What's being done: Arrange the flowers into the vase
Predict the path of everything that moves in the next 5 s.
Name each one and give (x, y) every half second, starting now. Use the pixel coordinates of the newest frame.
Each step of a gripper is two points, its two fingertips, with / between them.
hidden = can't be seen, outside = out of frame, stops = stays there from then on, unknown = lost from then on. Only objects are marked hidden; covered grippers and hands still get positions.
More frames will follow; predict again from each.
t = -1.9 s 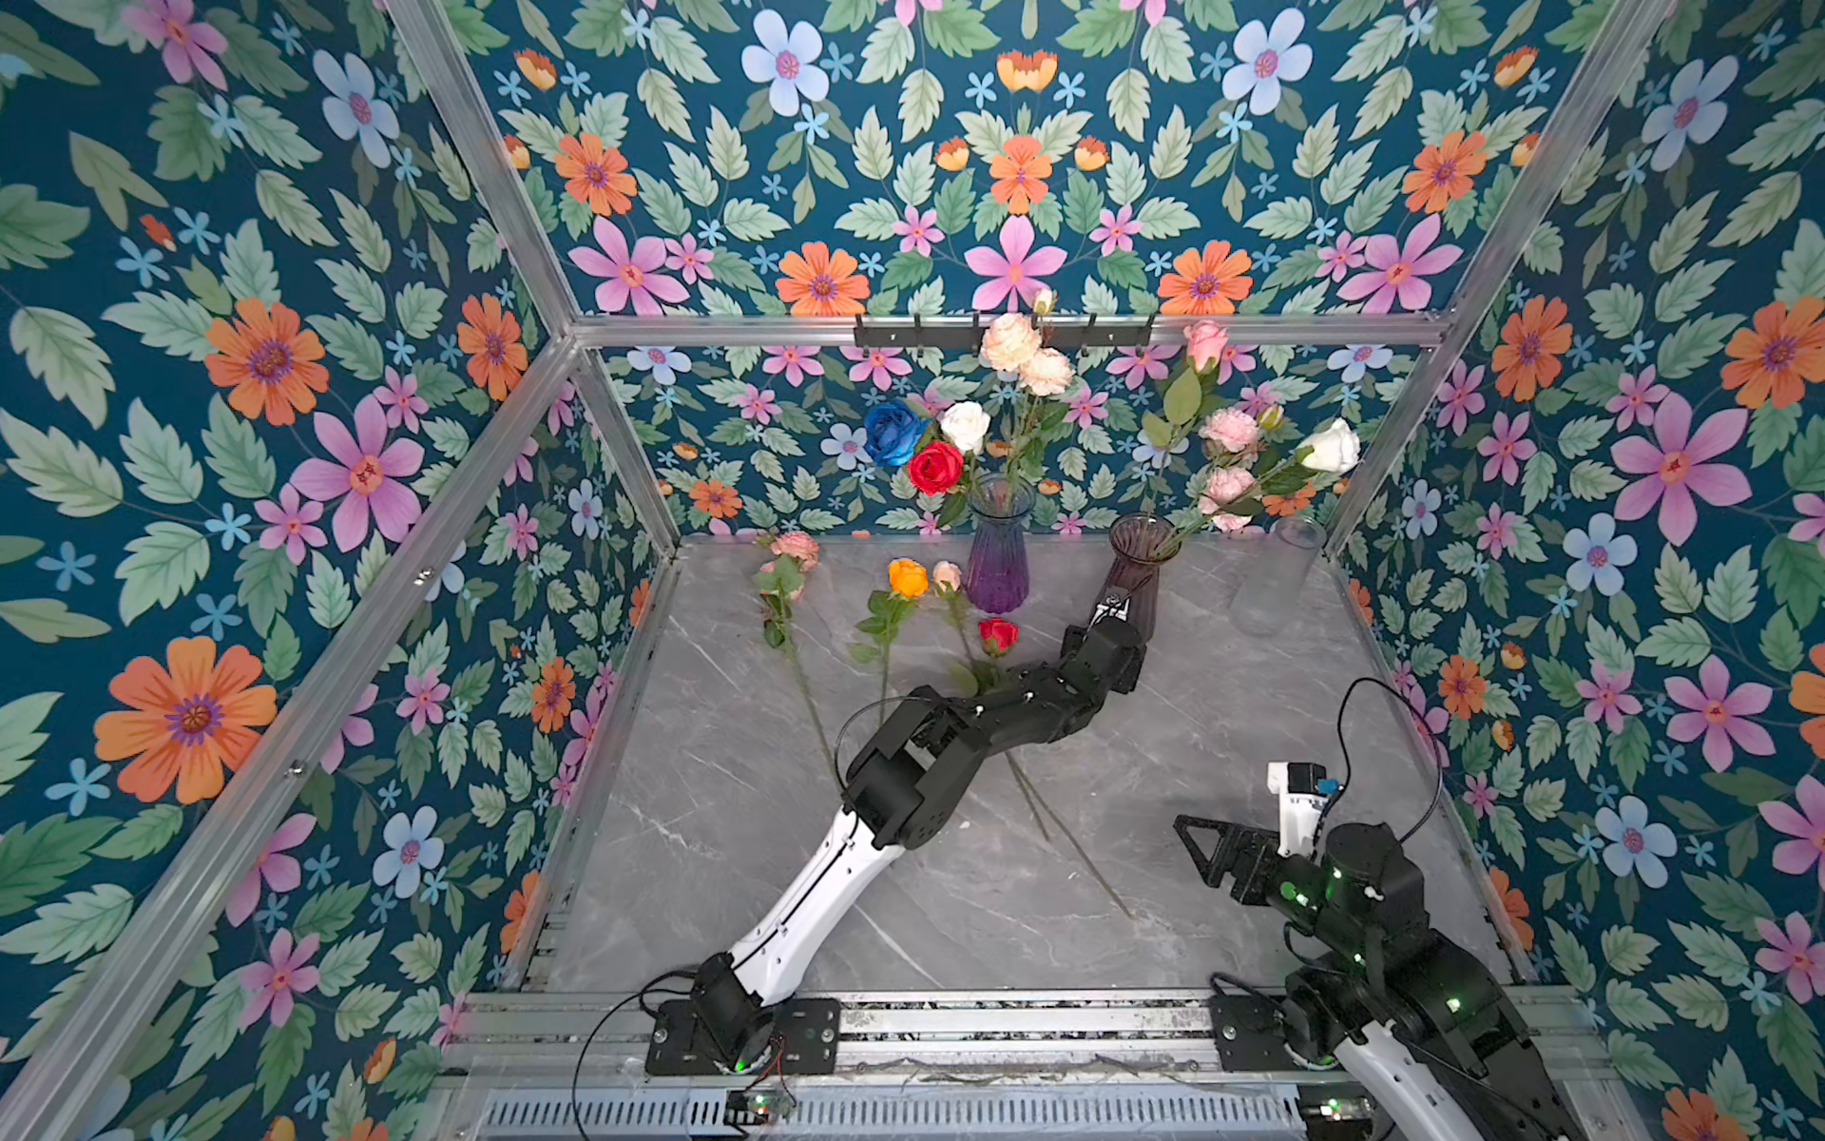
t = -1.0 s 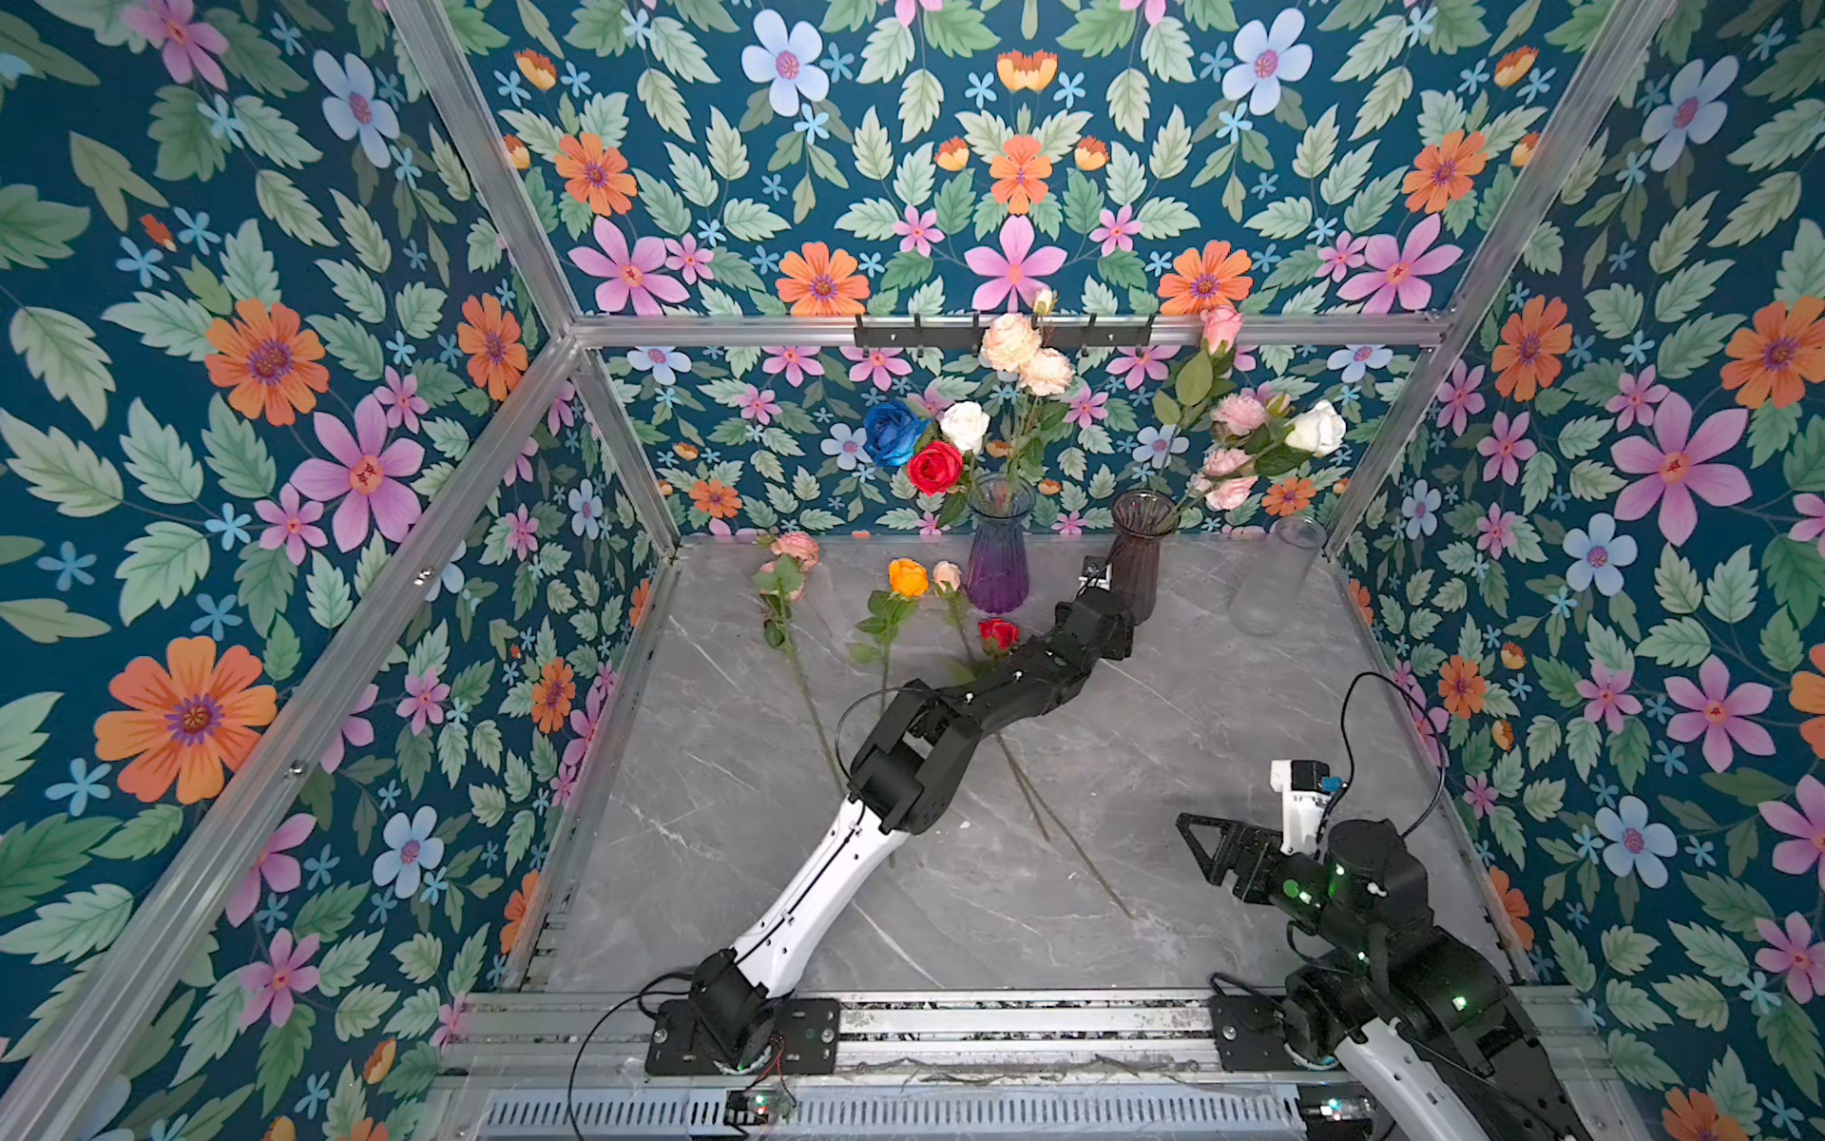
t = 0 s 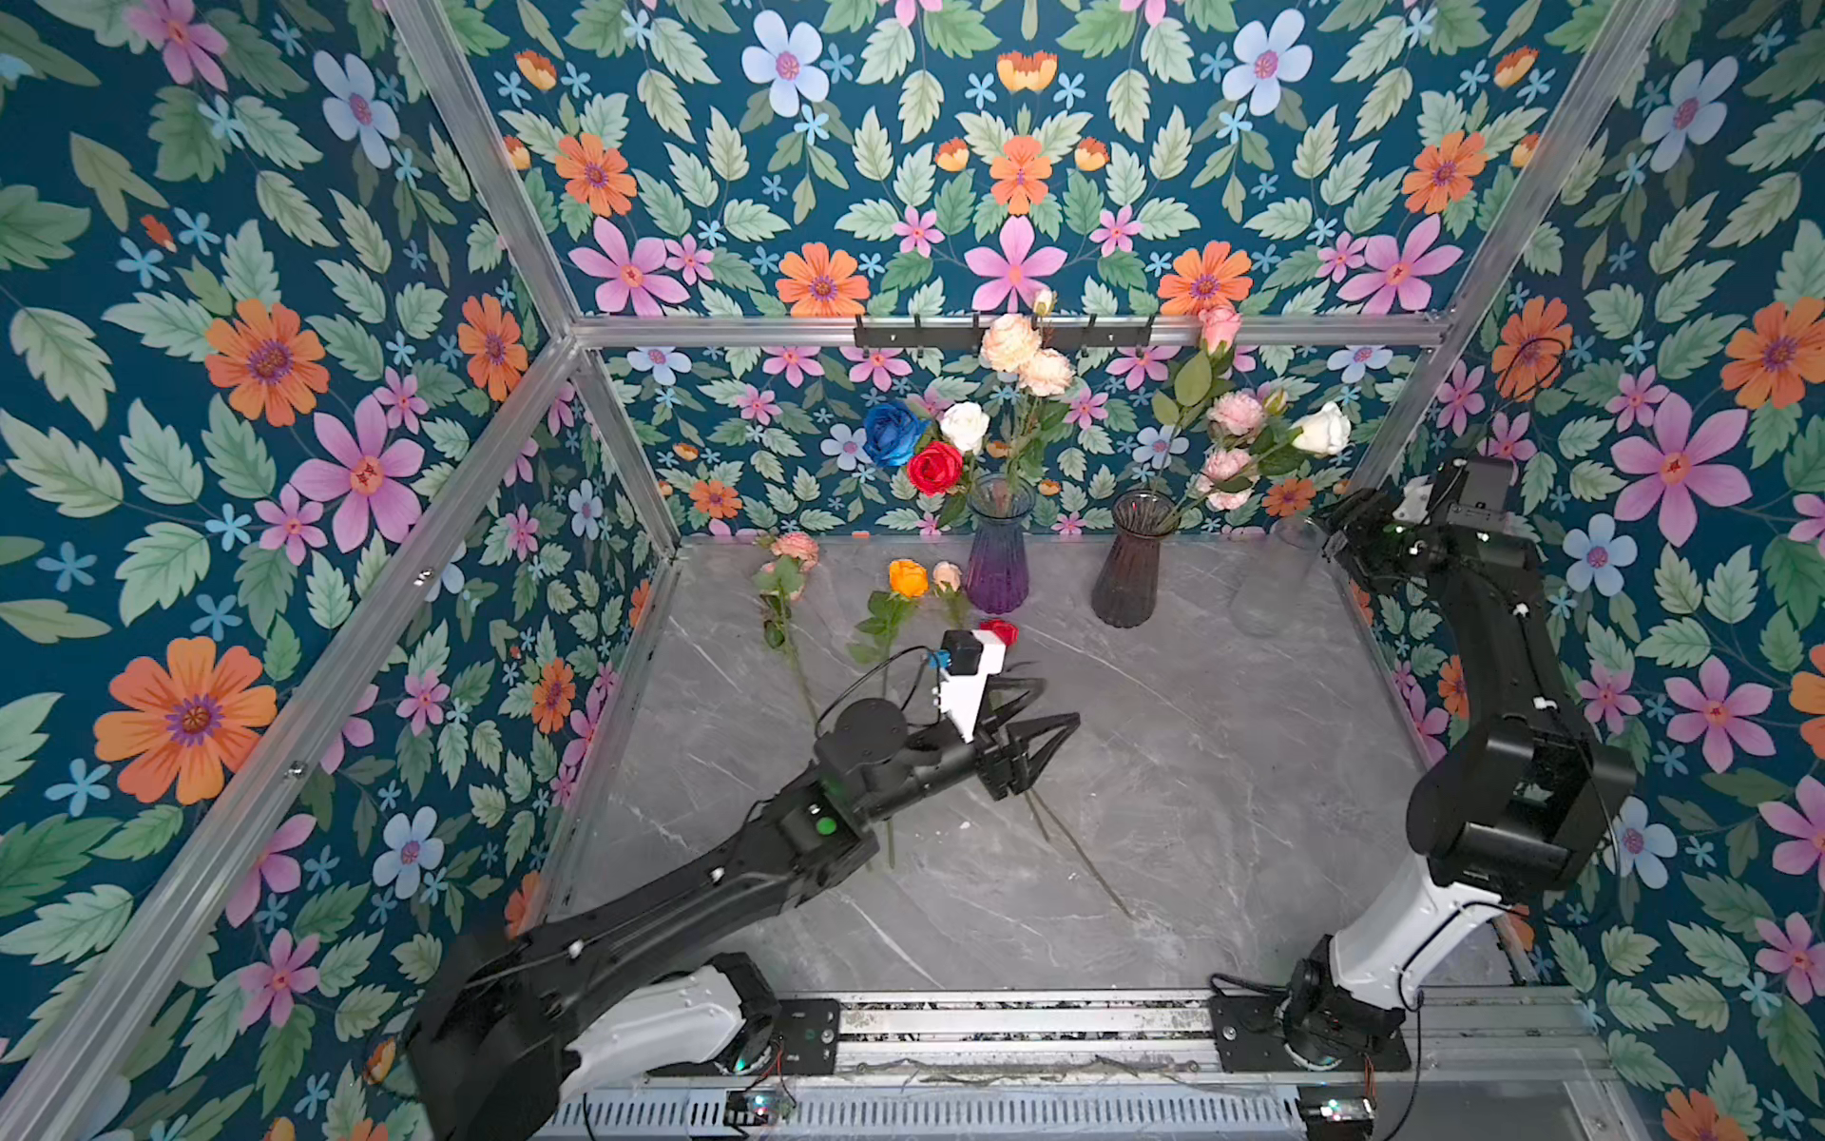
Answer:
clear glass vase: (1275, 573) (1291, 573) (1297, 573) (1208, 648) (1096, 740) (1014, 809) (977, 841) stops
robot's left gripper: (1045, 682)/(1076, 713) (888, 777)/(924, 802) (853, 798)/(886, 814) (841, 788)/(877, 800) (834, 777)/(872, 787) (819, 777)/(856, 786) (807, 777)/(844, 784) (802, 775)/(839, 781) stops
robot's right gripper: (1322, 512)/(1345, 550) (1307, 526)/(1325, 547) (1310, 548)/(1321, 558) (1341, 627)/(1346, 631) (1134, 707)/(1140, 707) (1013, 778)/(1018, 775) (978, 814)/(1007, 787) (1016, 745)/(1057, 721) (1022, 744)/(1049, 737) (992, 744)/(1014, 737) (1020, 741)/(1022, 740)

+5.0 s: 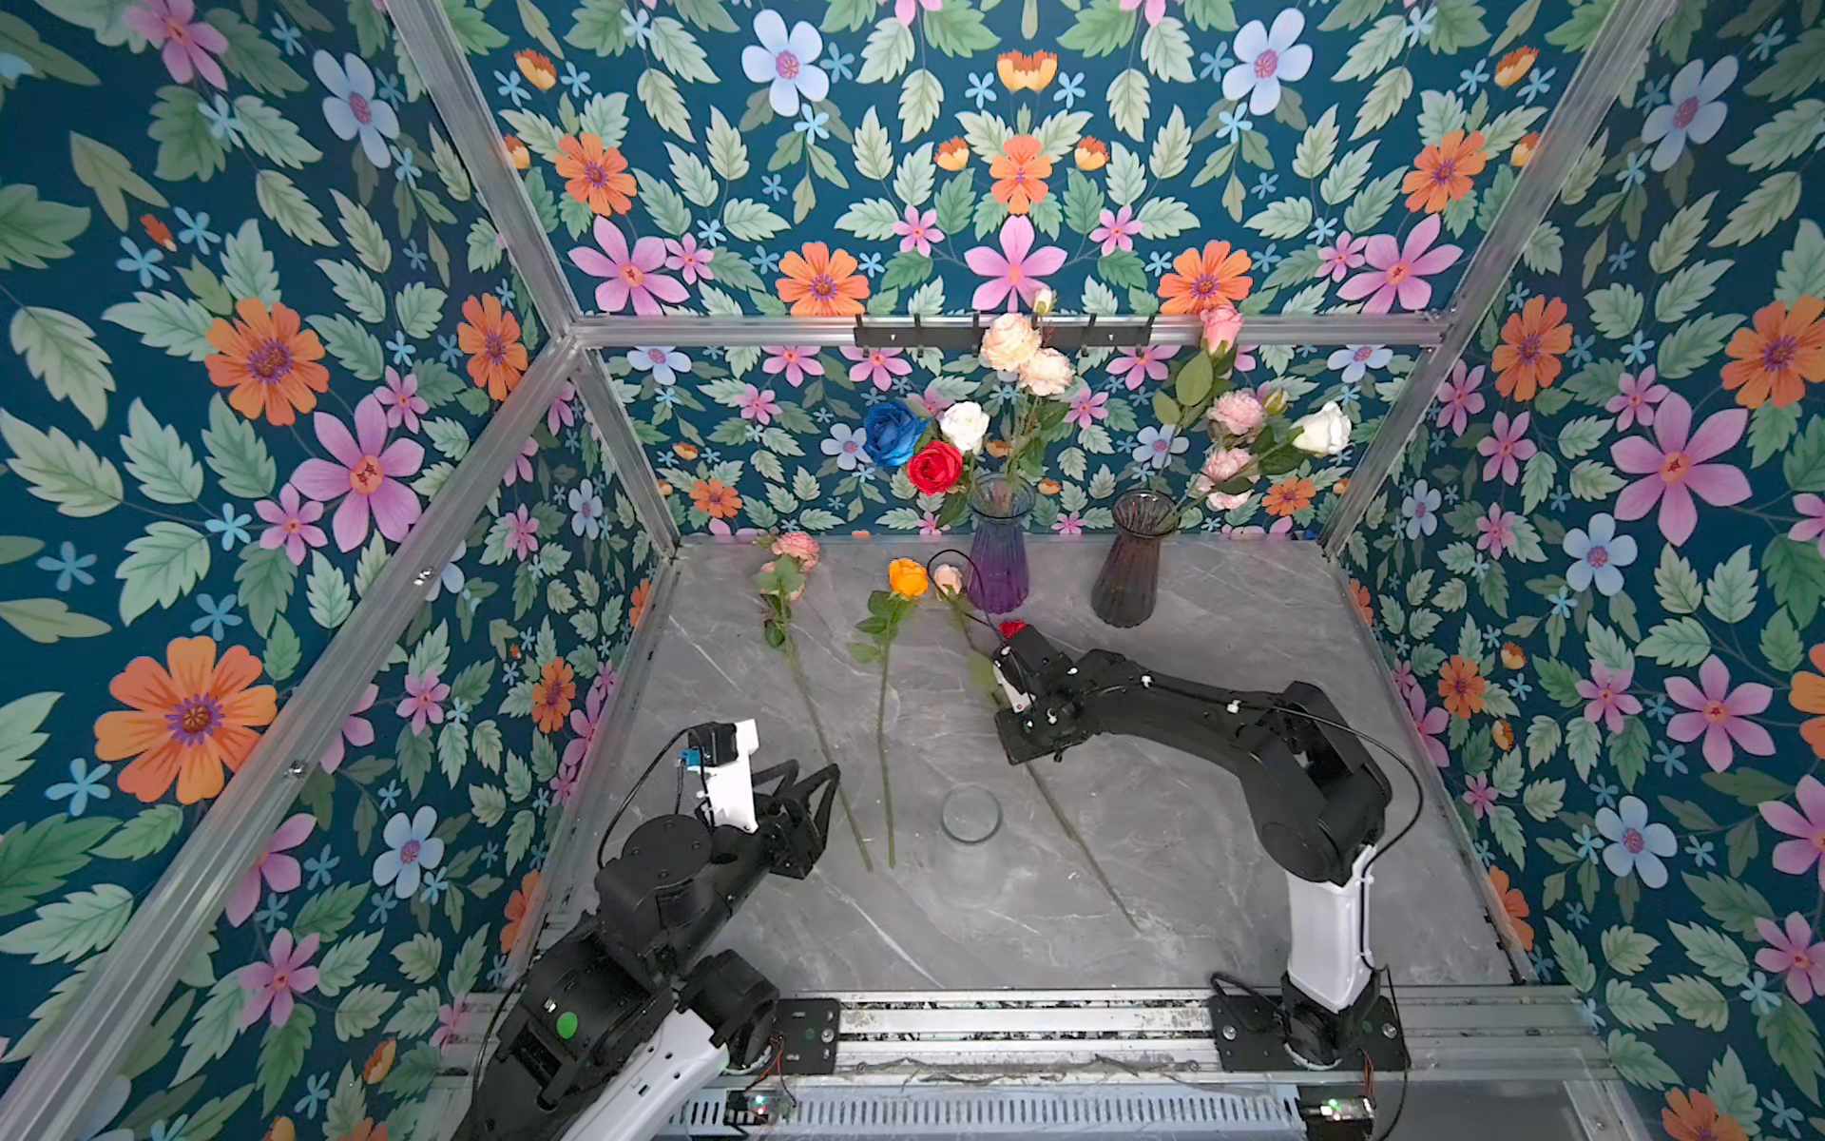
red rose: (1038, 745) (1098, 685) (1061, 582) (1021, 516) (975, 582) (975, 568) (1016, 638) (1084, 722) (1089, 725) (1055, 696) (1063, 701)
robot's right gripper: (1020, 741)/(1022, 740) (1077, 692)/(1079, 691) (1085, 578)/(1086, 577) (1006, 581)/(1007, 580) (972, 629)/(973, 628) (972, 614)/(973, 612) (993, 701)/(1012, 657) (1062, 779)/(1095, 749) (1089, 749)/(1129, 753) (1002, 690)/(1037, 701) (980, 705)/(1008, 703)

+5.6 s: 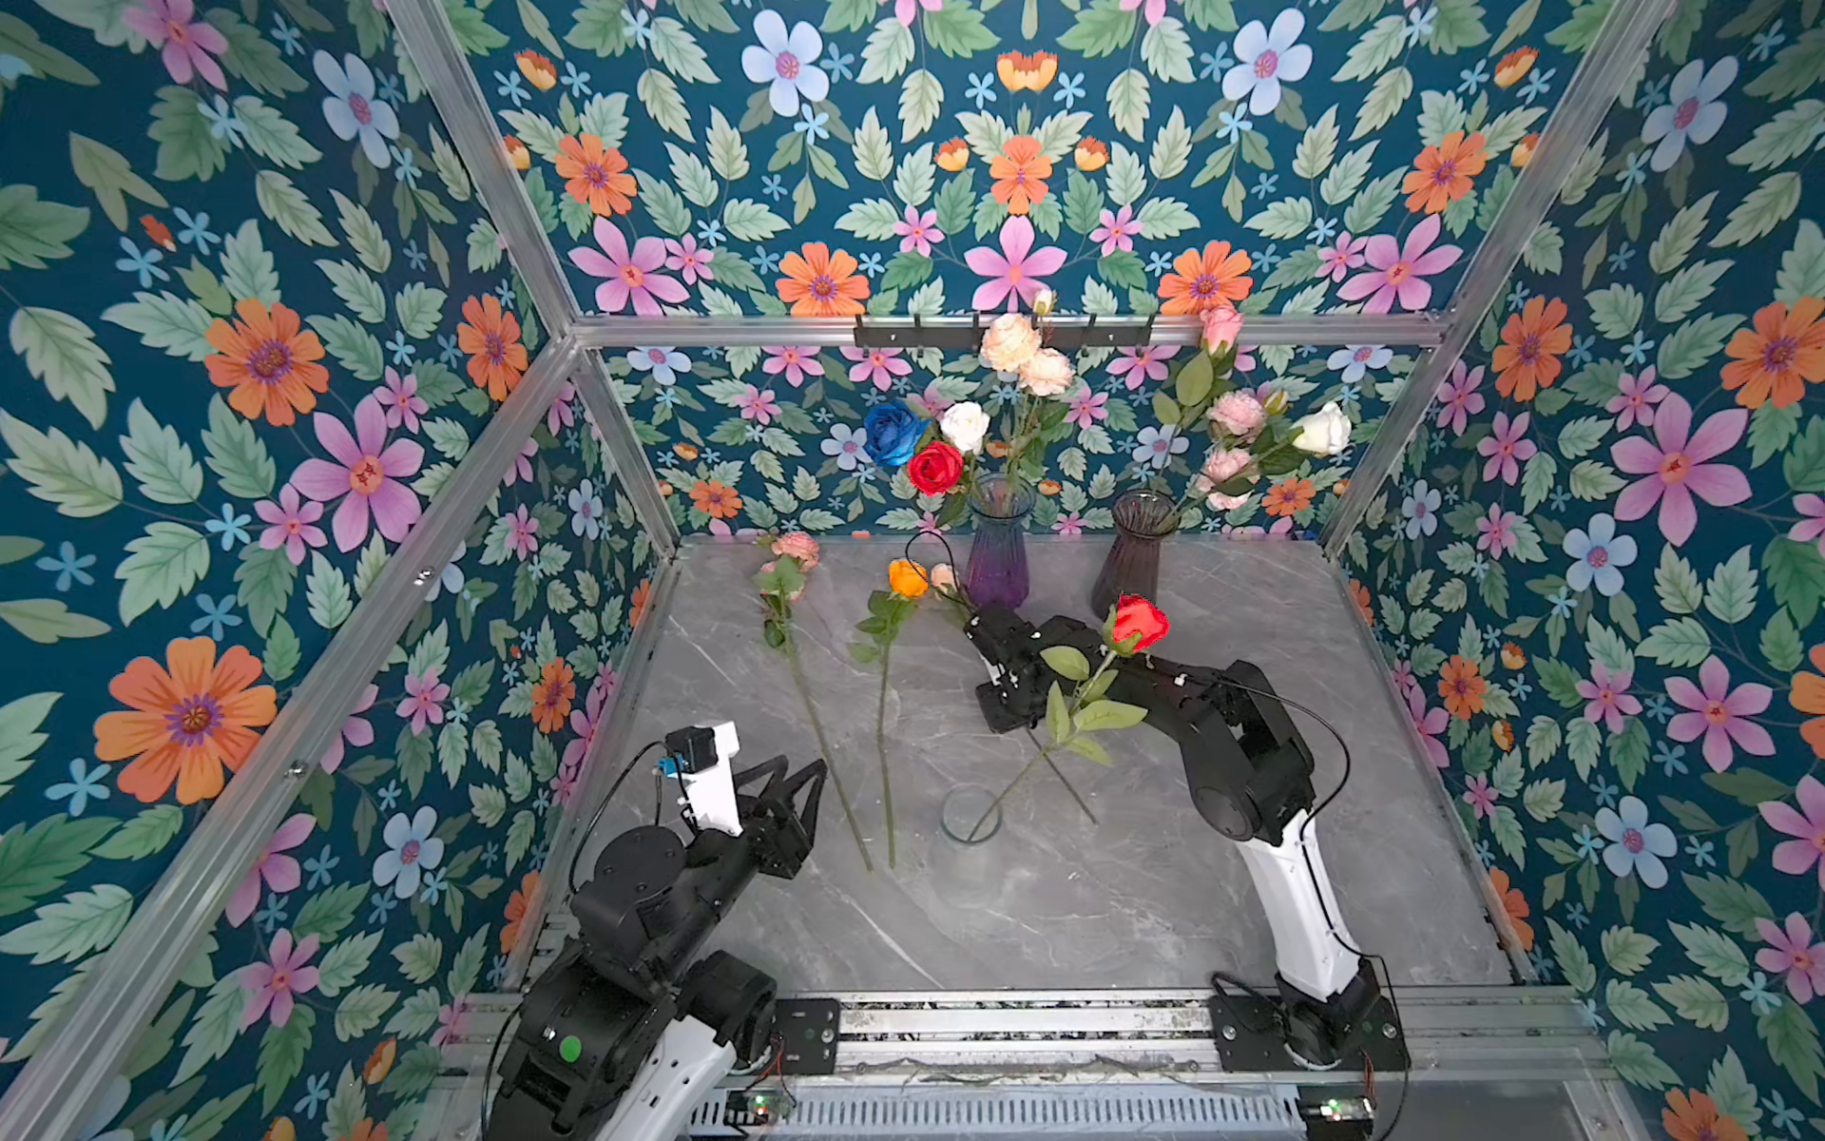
red rose: (1072, 707) (1075, 710) (1076, 709) (1084, 719) (1103, 750) (1106, 845) (1111, 833) (1101, 783) (1104, 783) (1111, 807) (1113, 813)
cream white rose: (1004, 685) (1004, 685) (1004, 685) (1018, 701) (1092, 771) (1184, 698) (1235, 519) (1134, 422) (1094, 327) (1008, 359) (947, 424)
robot's left gripper: (792, 758)/(827, 762) (791, 758)/(827, 763) (791, 758)/(826, 763) (790, 759)/(825, 763) (788, 760)/(823, 764) (788, 760)/(823, 764) (794, 758)/(829, 762) (793, 758)/(828, 763) (794, 758)/(832, 764) (899, 660)/(931, 694) (948, 509)/(980, 567)
robot's right gripper: (1004, 714)/(1016, 710) (1001, 702)/(1014, 697) (1009, 708)/(1023, 702) (1029, 723)/(1032, 723) (1101, 798)/(1103, 797) (1179, 772)/(1181, 772) (1239, 678)/(1240, 677) (1098, 606)/(1099, 604) (1071, 561)/(1071, 558) (1014, 531)/(1014, 529) (1005, 603)/(1005, 602)

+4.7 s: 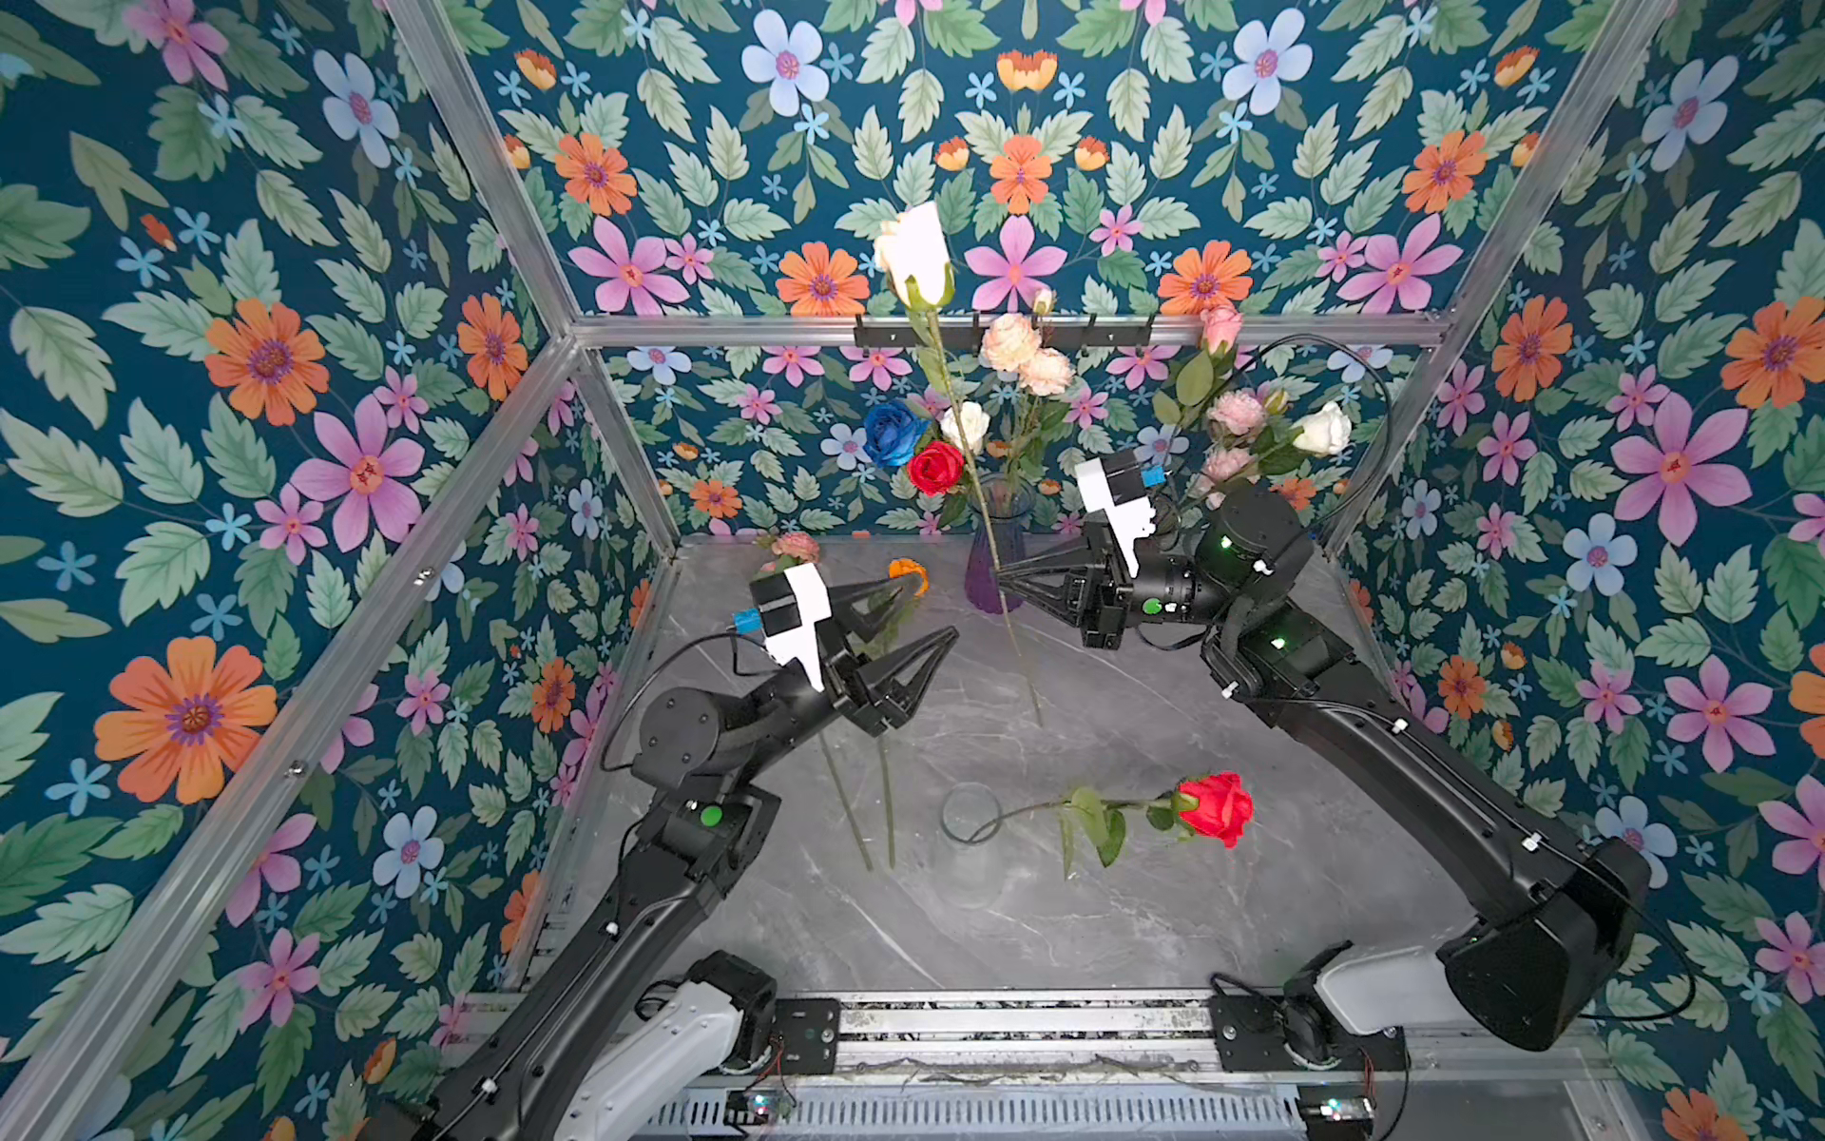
cream white rose: (952, 408) (943, 435) (933, 461) (924, 488) (917, 534) (906, 521) (895, 533) (906, 586) (952, 663) (979, 689) (964, 687)
robot's left gripper: (919, 576)/(952, 626) (964, 492)/(990, 542) (989, 492)/(1002, 517) (965, 549)/(966, 550) (954, 608)/(955, 610) (946, 583)/(947, 584) (936, 604)/(937, 606) (942, 631)/(942, 632) (918, 630)/(976, 669) (841, 723)/(909, 727) (793, 705)/(827, 689)
robot's right gripper: (1002, 569)/(1002, 567) (1009, 616)/(1009, 614) (1012, 616)/(1012, 615) (1066, 619)/(1096, 550) (1202, 620)/(1277, 578) (1219, 696)/(1300, 678) (1214, 737)/(1294, 730) (1194, 770)/(1268, 770) (1195, 773)/(1268, 775) (1191, 777)/(1263, 778) (1199, 779)/(1269, 791)

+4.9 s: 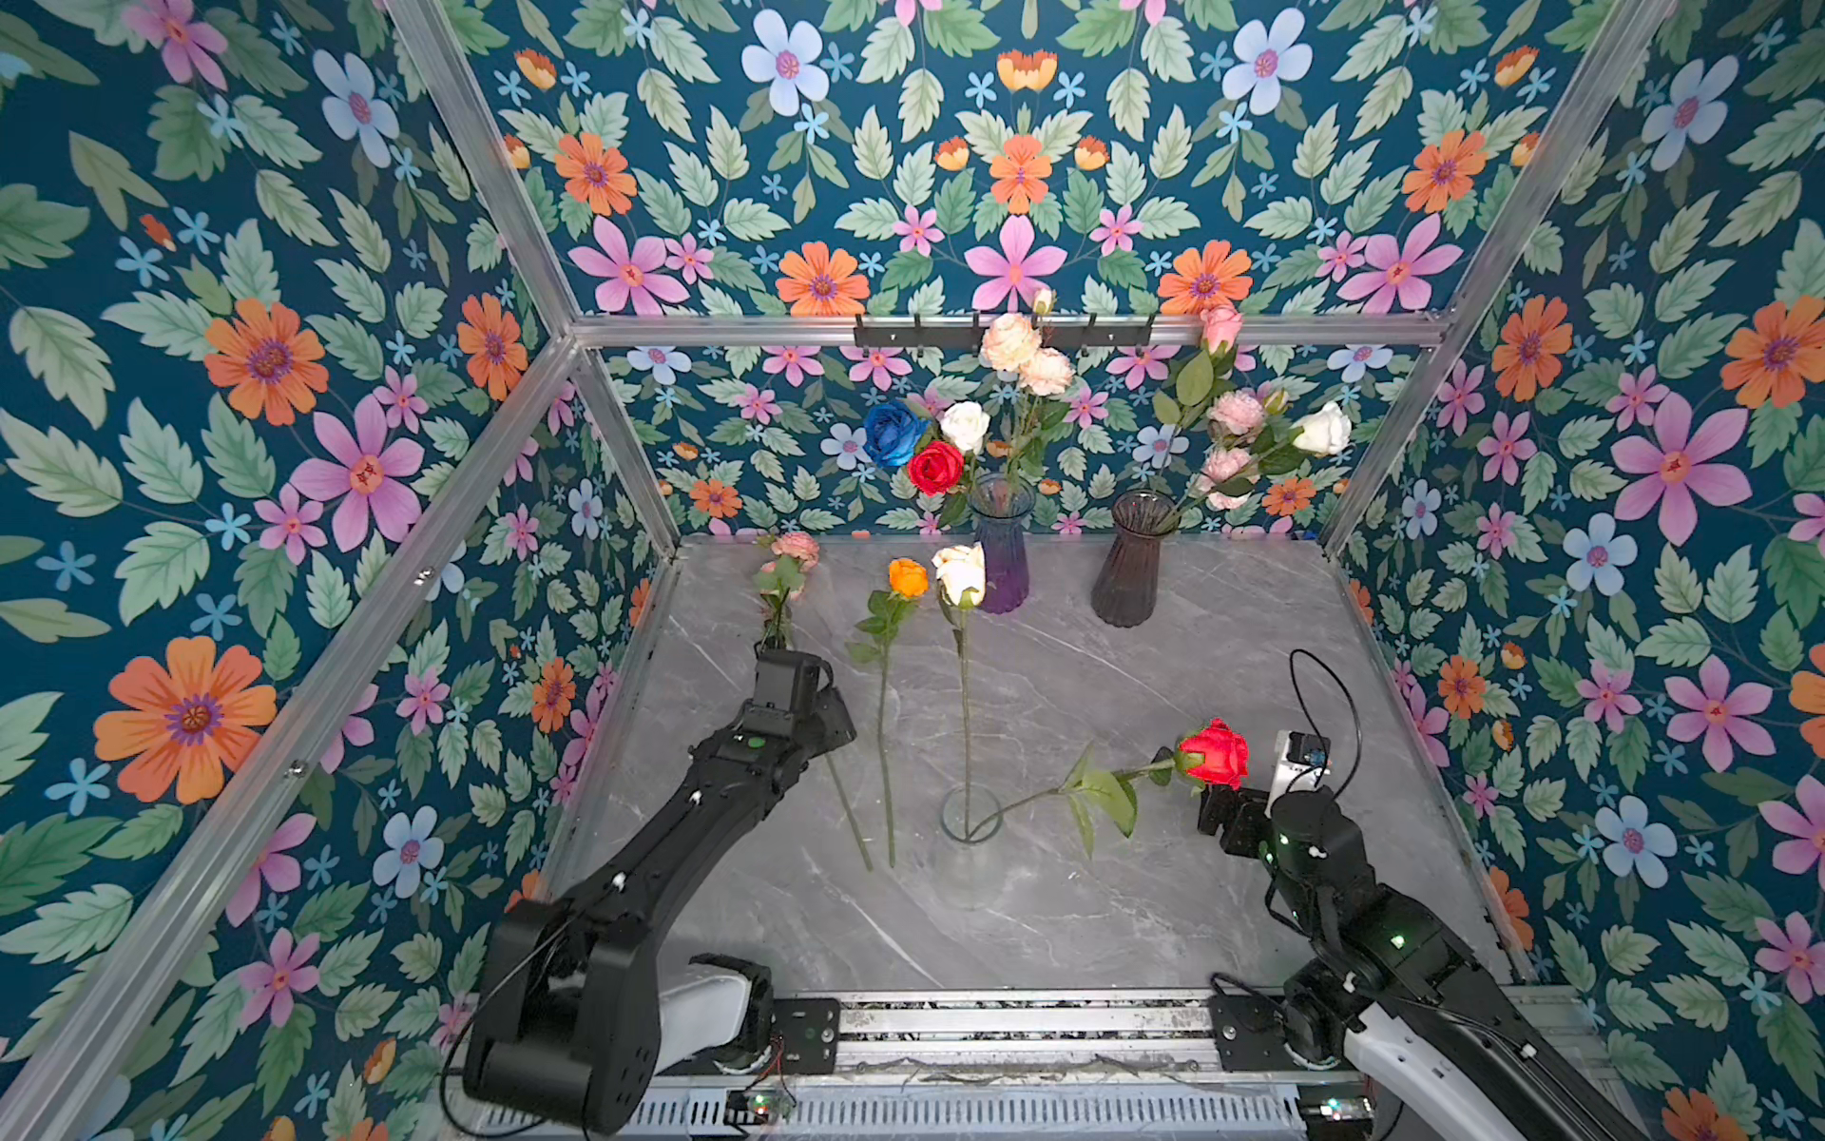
cream white rose: (964, 687) (964, 687) (974, 689) (989, 691) stops
pink peony stem: (804, 662) (804, 662) (862, 586) (941, 482) (1020, 378) (1054, 342) (1065, 381) (1072, 454) (1068, 565) (1064, 607) (1061, 605)
robot's left gripper: (806, 723)/(844, 707) (784, 676)/(806, 665) (788, 649)/(790, 648) (825, 527)/(828, 527) (997, 521)/(999, 523) (1002, 526)/(1004, 529) (1003, 544)/(1005, 546) (1010, 589)/(1012, 590) (1008, 650)/(1013, 656) (995, 661)/(1008, 675) (900, 641)/(926, 645)

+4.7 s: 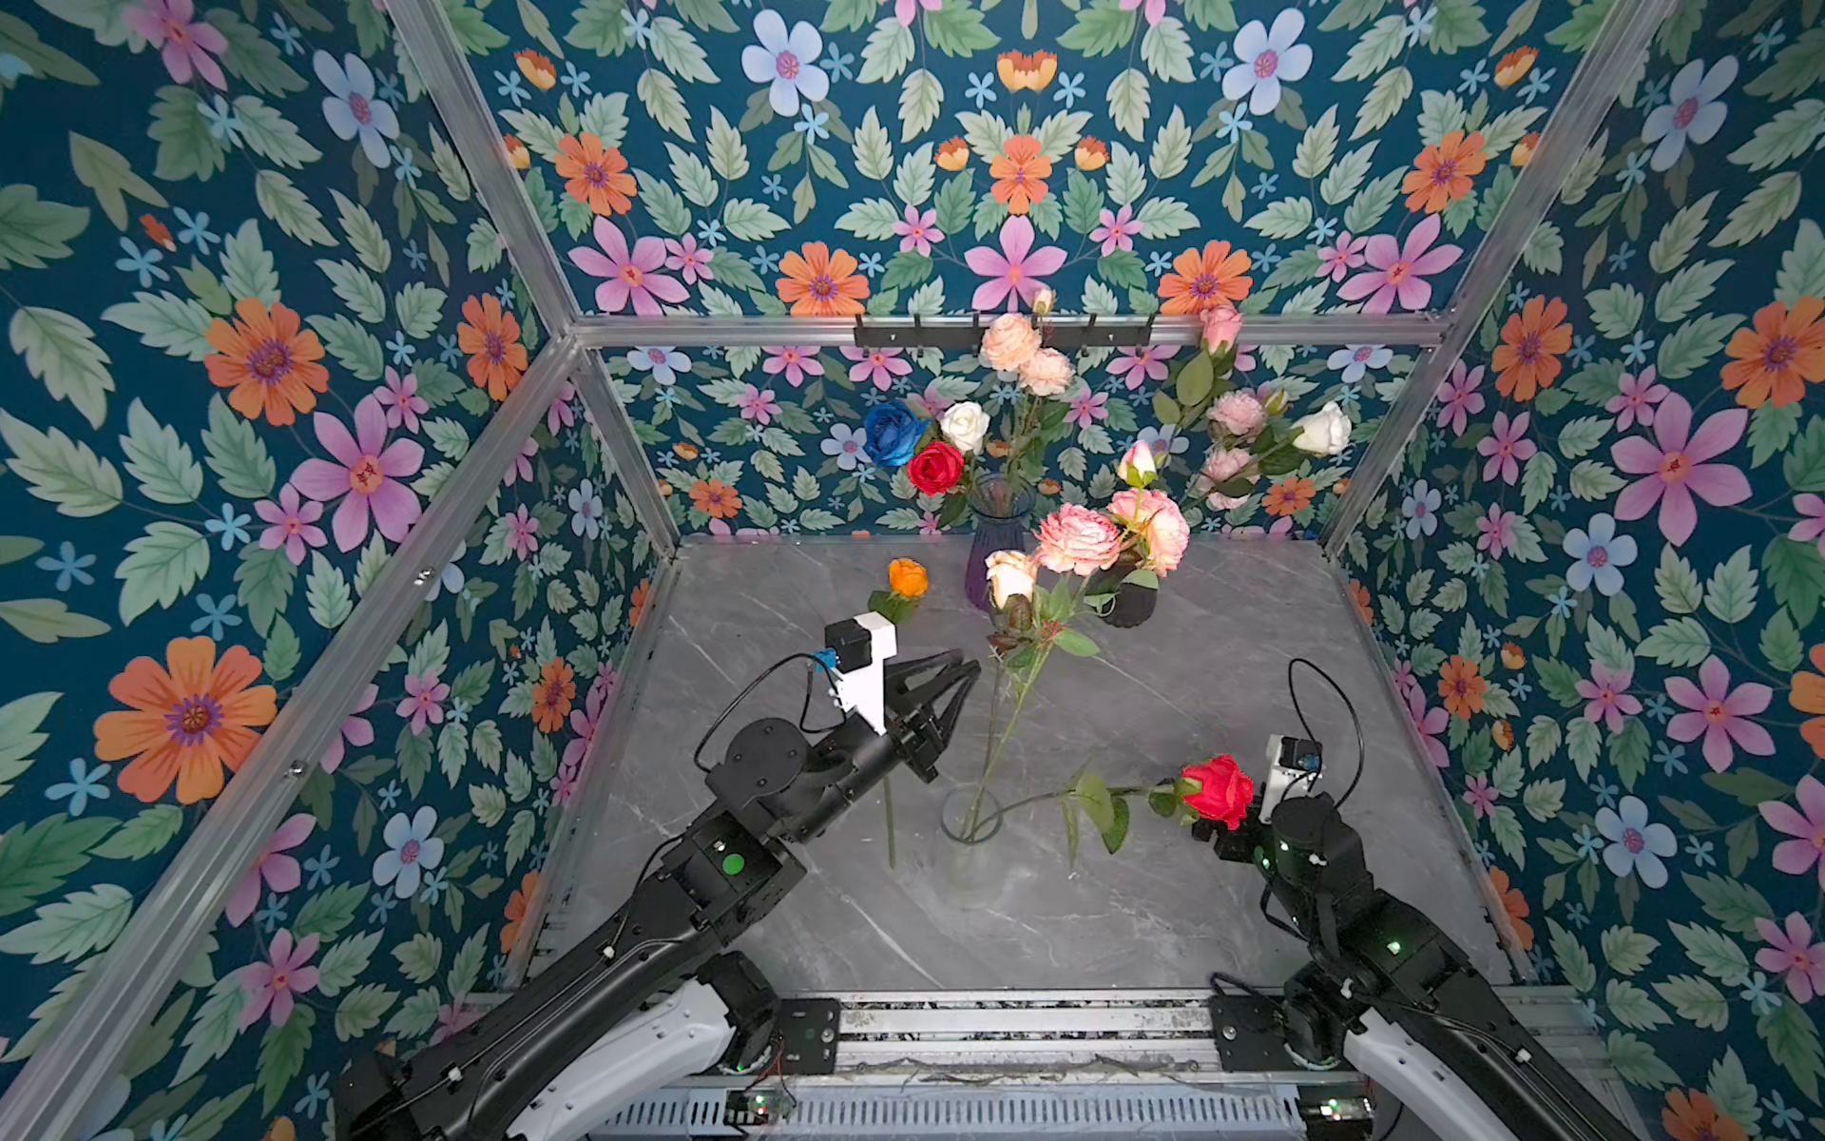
yellow rose: (887, 679) (887, 679) (887, 679) (881, 668) (867, 641) (853, 613) (894, 565) (917, 525) (919, 519) (927, 548) (935, 576)
robot's left gripper: (963, 652)/(977, 662) (847, 664)/(873, 659) (876, 675)/(894, 672) (881, 664)/(892, 663) (869, 657)/(870, 656) (849, 614)/(850, 614) (889, 585)/(890, 585) (903, 576)/(904, 577) (905, 572)/(905, 572) (918, 589)/(919, 590) (931, 621)/(932, 621)

